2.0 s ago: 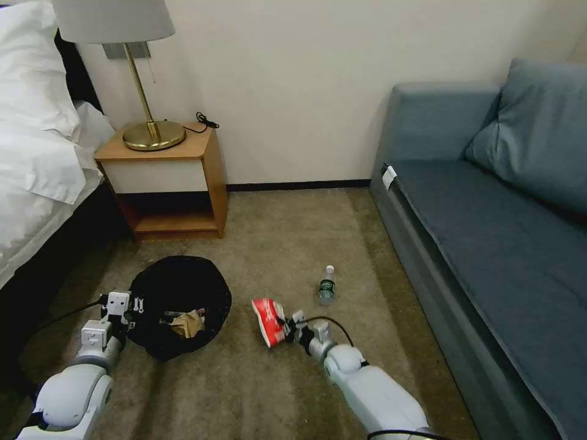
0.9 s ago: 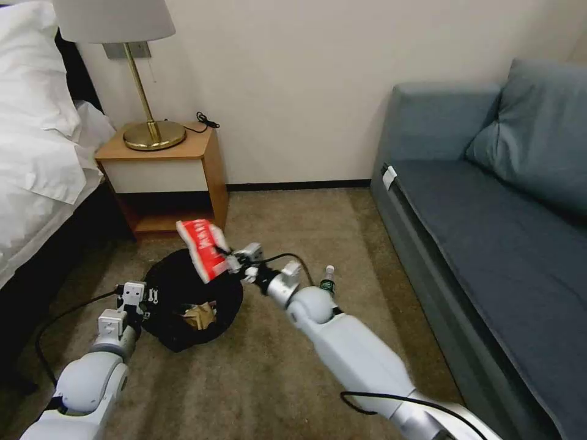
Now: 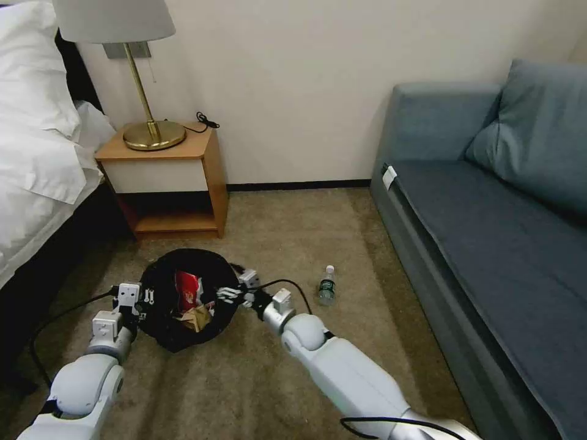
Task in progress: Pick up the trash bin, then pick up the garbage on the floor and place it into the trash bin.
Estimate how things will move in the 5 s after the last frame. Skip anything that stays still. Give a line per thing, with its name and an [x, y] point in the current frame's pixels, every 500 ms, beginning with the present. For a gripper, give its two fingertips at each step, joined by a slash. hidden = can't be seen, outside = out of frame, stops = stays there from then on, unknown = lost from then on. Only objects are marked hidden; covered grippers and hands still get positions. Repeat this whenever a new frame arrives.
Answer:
trash bin with black liner: [189, 300] [197, 302] [194, 302] [195, 303] [195, 304] [198, 304] [198, 304] [199, 305] [201, 309] stops
red and white snack bag: [189, 291] [196, 294] [194, 293] [195, 294] [196, 295] [198, 294] [199, 295] [200, 296] [202, 299] stops
plastic bottle with green label: [327, 286] [327, 286] [327, 286] [327, 286] [327, 288] [329, 302] [329, 305] [329, 305] [329, 305] [327, 305] [324, 302]
robot's left gripper: [150, 279]/[152, 280] [157, 282]/[160, 282] [154, 281]/[156, 282] [156, 281]/[158, 281] [156, 283]/[158, 283] [158, 283]/[160, 283] [153, 282]/[156, 282] [159, 283]/[161, 284] [163, 288]/[165, 288] stops
robot's right gripper: [235, 265]/[213, 280] [289, 257]/[263, 270] [320, 263]/[293, 272] [336, 267]/[309, 275] [331, 268]/[304, 275] [333, 269]/[306, 277] [334, 274]/[307, 282] [342, 291]/[316, 300] [338, 304]/[313, 314] [341, 305]/[316, 315] [330, 309]/[315, 315]

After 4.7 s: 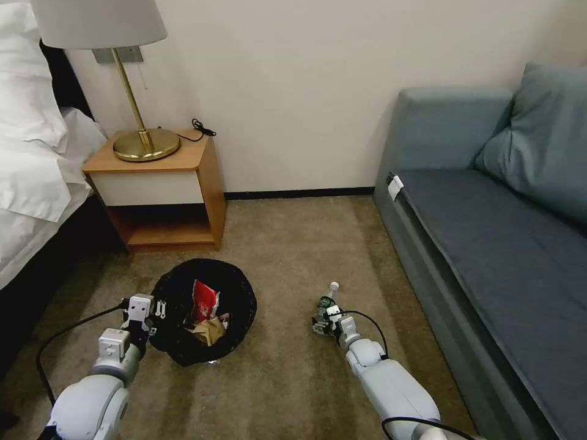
trash bin with black liner: [203, 312] [200, 313] [197, 314] [194, 315] [187, 313] [181, 312] [185, 313] [190, 314] [195, 314] [199, 314] [201, 314]
red and white snack bag: [205, 302] [202, 303] [199, 304] [196, 304] [190, 303] [184, 302] [189, 303] [193, 304] [198, 304] [202, 304] [205, 303]
plastic bottle with green label: [326, 304] [323, 301] [320, 297] [317, 294] [316, 294] stops
robot's left gripper: [163, 289]/[165, 289] [161, 290]/[163, 291] [162, 292]/[164, 292] [155, 293]/[157, 293] [144, 297]/[147, 297] [138, 294]/[140, 294] [142, 288]/[144, 289] [150, 292]/[152, 293] [155, 293]/[158, 293] [158, 294]/[160, 294] [161, 291]/[163, 292]
robot's right gripper: [337, 309]/[313, 318] [327, 310]/[317, 315] [323, 316]/[323, 316] [321, 315]/[321, 315] [331, 304]/[320, 308] [336, 278]/[312, 286] [323, 279]/[298, 290] [317, 280]/[293, 290] [326, 280]/[302, 289] [322, 285]/[298, 293] [325, 291]/[301, 300]

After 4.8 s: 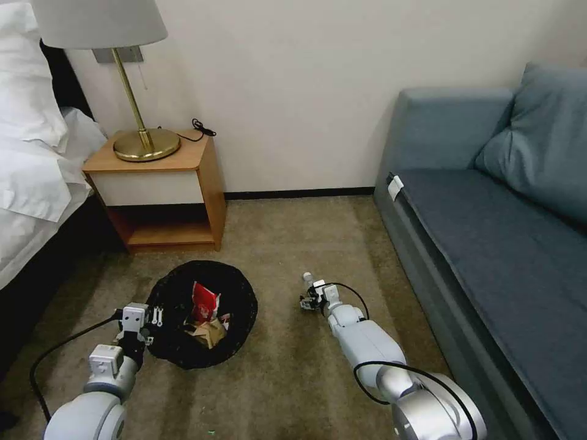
trash bin with black liner: [201, 314] [202, 312] [203, 310] [203, 308] [198, 306] [201, 300] [212, 292] [210, 287] [209, 285] [208, 285] [198, 283]
red and white snack bag: [205, 303] [205, 301] [206, 299] [206, 298] [203, 296] [205, 292] [216, 285] [214, 280] [213, 278] [212, 277] [201, 277]
plastic bottle with green label: [312, 292] [311, 293] [311, 293] [311, 293] [312, 290] [319, 256] [292, 217] [246, 234] [224, 258] [213, 282] [196, 293]
robot's left gripper: [160, 294]/[162, 294] [161, 290]/[163, 291] [162, 288]/[164, 288] [161, 288]/[163, 288] [157, 287]/[159, 288] [158, 281]/[160, 281] [172, 275]/[175, 275] [169, 270]/[171, 270] [170, 267]/[172, 267] [168, 269]/[170, 269] [160, 275]/[162, 275]
robot's right gripper: [326, 289]/[302, 297] [327, 293]/[303, 302] [324, 297]/[305, 304] [317, 299]/[310, 301] [317, 297]/[310, 300] [324, 259]/[317, 262] [297, 215]/[289, 218] [242, 243]/[234, 248] [229, 271]/[220, 278] [233, 269]/[214, 285] [251, 239]/[220, 256]

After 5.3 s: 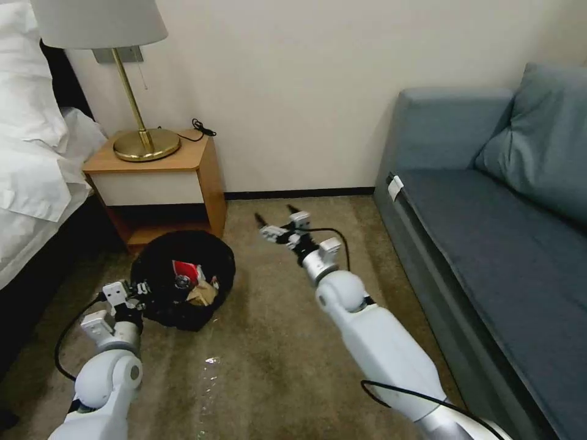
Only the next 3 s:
trash bin with black liner: [183, 280] [172, 279] [166, 288] stops
red and white snack bag: [187, 276] [178, 280] [170, 289] stops
plastic bottle with green label: [182, 286] [167, 293] [158, 302] [158, 306] hidden hidden hidden
robot's left gripper: [142, 275]/[144, 275] [137, 284]/[139, 282] [132, 295]/[133, 294] [130, 304]/[138, 296] [113, 314]/[138, 294] [91, 309]/[128, 288] [49, 267]/[102, 253]
robot's right gripper: [290, 205]/[259, 214] [315, 213]/[285, 218] [319, 229]/[289, 234] [322, 235]/[292, 241] [320, 237]/[291, 242] [327, 237]/[297, 241] [342, 235]/[312, 235]

